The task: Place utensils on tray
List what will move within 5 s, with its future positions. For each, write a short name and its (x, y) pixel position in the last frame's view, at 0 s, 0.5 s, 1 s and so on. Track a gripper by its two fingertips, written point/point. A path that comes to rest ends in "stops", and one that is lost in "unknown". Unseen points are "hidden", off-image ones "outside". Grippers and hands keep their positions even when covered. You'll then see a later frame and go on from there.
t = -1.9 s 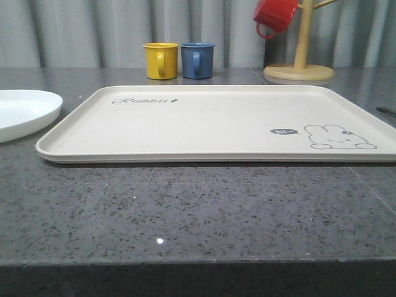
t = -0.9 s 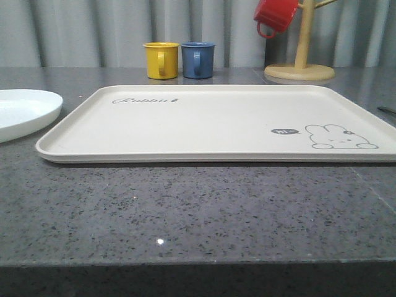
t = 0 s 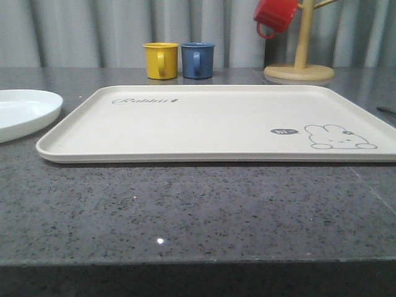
white round plate: (22, 114) (22, 114) (22, 114) (22, 114) (22, 114) (24, 111) (41, 76) (118, 94) (143, 117) (145, 121) (145, 121)
robot's left gripper: outside outside outside outside outside outside outside (84, 64)/(85, 64) (99, 95)/(101, 95) (87, 90)/(108, 84) outside

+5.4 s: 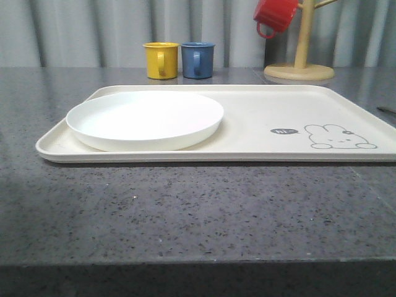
metal fork: (389, 112) (389, 112) (389, 112) (389, 112) (388, 112) (386, 113) (328, 79) (275, 83) (252, 121) stops
robot's right gripper: outside outside outside outside outside outside (357, 61)/(362, 61) (267, 85)/(273, 85) (251, 109)/(257, 110) (252, 84)/(278, 87) outside

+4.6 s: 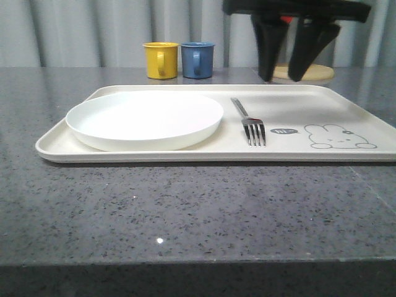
pair of metal chopsticks: hidden hidden hidden hidden hidden (304, 93) (278, 112) (271, 119) (270, 123) stops
robot's right gripper: (272, 72)/(299, 72) outside outside outside outside (329, 85)/(340, 88) (282, 113)/(294, 118) (286, 106)/(309, 115) outside outside outside

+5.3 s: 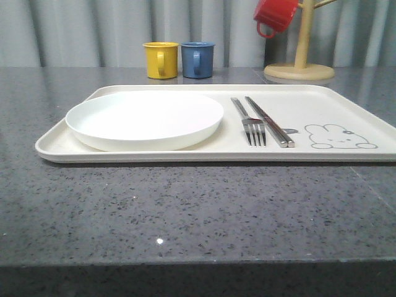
metal spoon: hidden hidden (324, 81) (319, 96) (311, 120) stops
robot's right gripper: outside outside (370, 75)/(375, 76) (306, 98)/(311, 99) (304, 108)/(325, 115) (321, 35)/(348, 41) outside outside outside outside outside

